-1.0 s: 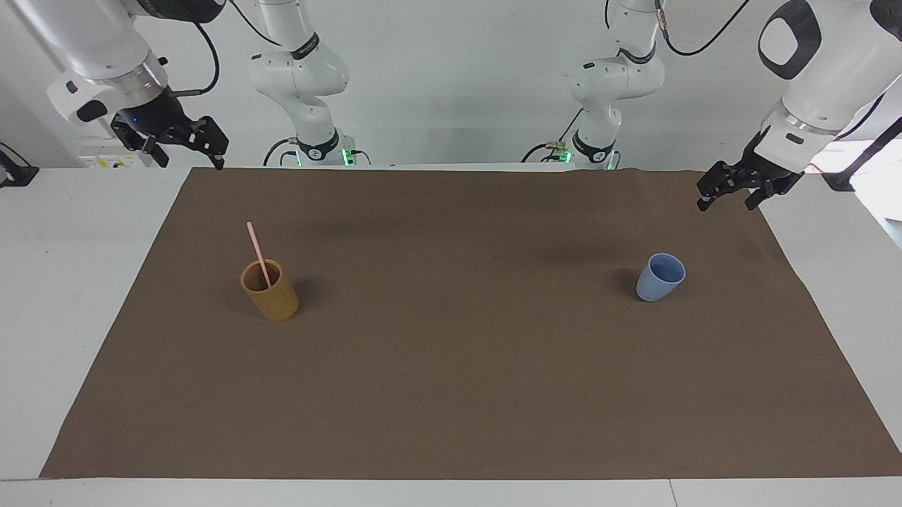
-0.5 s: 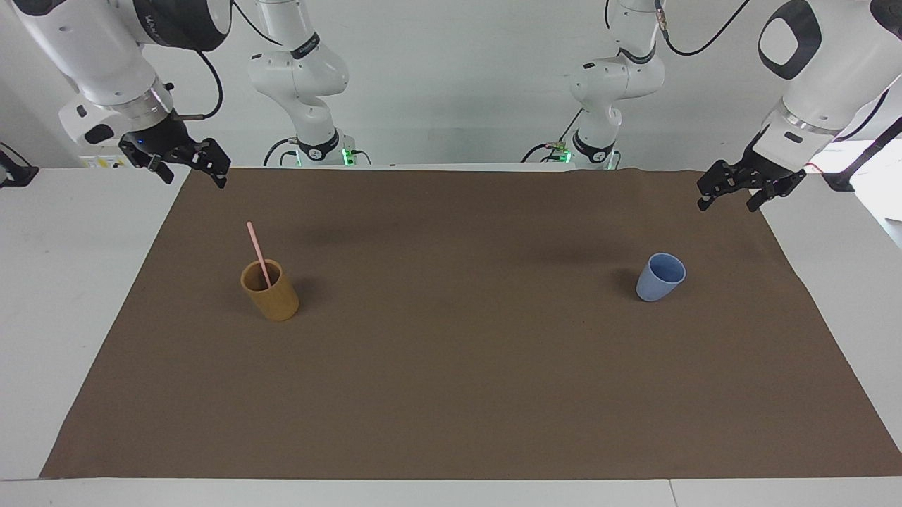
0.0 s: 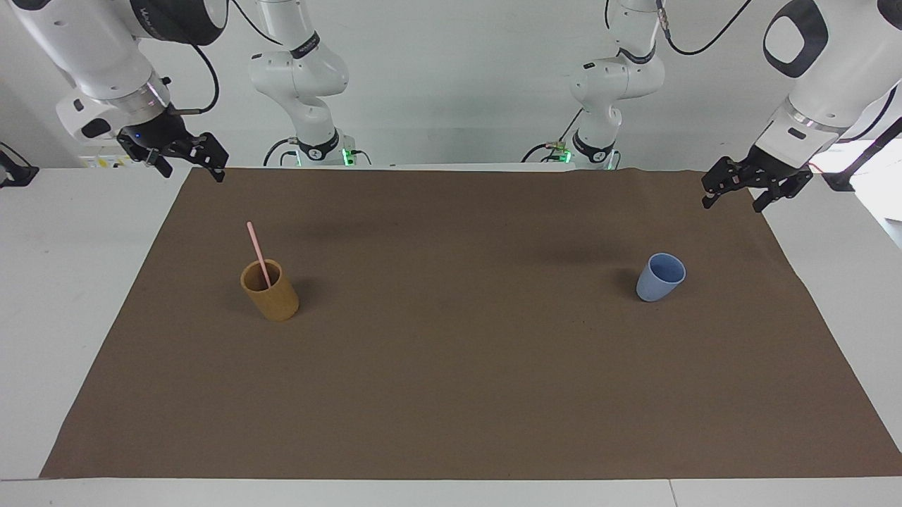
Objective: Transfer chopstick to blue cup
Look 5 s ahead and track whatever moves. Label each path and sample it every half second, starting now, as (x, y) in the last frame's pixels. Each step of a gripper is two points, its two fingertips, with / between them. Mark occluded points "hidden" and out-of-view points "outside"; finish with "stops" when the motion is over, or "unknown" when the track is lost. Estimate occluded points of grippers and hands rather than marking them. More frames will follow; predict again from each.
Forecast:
blue cup: (660, 277) (660, 277) (660, 277) (660, 277) (658, 275) (622, 265) (529, 251) (471, 254) (453, 260) stops
robot's left gripper: (710, 204)/(757, 207) (696, 232)/(740, 231) (682, 268)/(721, 264) (674, 269)/(711, 265) (674, 270)/(690, 268) (648, 260)/(651, 260) (543, 241)/(545, 241) (475, 250)/(477, 251) (463, 256)/(470, 256) (448, 254)/(485, 253) (513, 246)/(553, 237)
robot's right gripper: (170, 173)/(218, 178) (175, 165)/(222, 169) (179, 164)/(227, 168) (180, 165)/(228, 169) (180, 165)/(228, 169) (180, 165)/(228, 169) (182, 166)/(230, 169) (201, 185)/(246, 185) (226, 240)/(271, 236) (226, 249)/(260, 243) (228, 246)/(256, 241)

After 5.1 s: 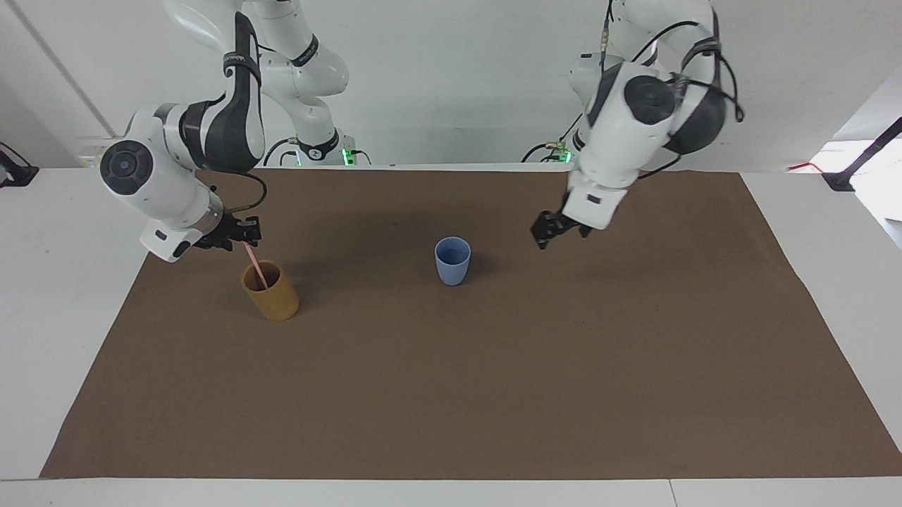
pink chopstick: (259, 272) (254, 273) (250, 259) (258, 218) (360, 197) (429, 206) (437, 216) (438, 220) (447, 237) stops
robot's left gripper: (541, 246)/(580, 235) (720, 247)/(760, 240) (715, 248)/(756, 241) (719, 247)/(764, 241) (719, 247)/(764, 241) (719, 247)/(764, 241) (719, 247)/(764, 241) (718, 246)/(763, 241) (712, 246)/(757, 241) (707, 244)/(751, 240) (703, 242)/(747, 238)
robot's right gripper: (230, 246)/(255, 242) (242, 245)/(245, 244) (235, 222)/(237, 222) (231, 176)/(234, 176) (351, 155)/(354, 154) (422, 169)/(424, 169) (429, 172)/(432, 172) (422, 175)/(438, 175) (376, 177)/(420, 180) (251, 151)/(300, 157) (220, 145)/(271, 148)

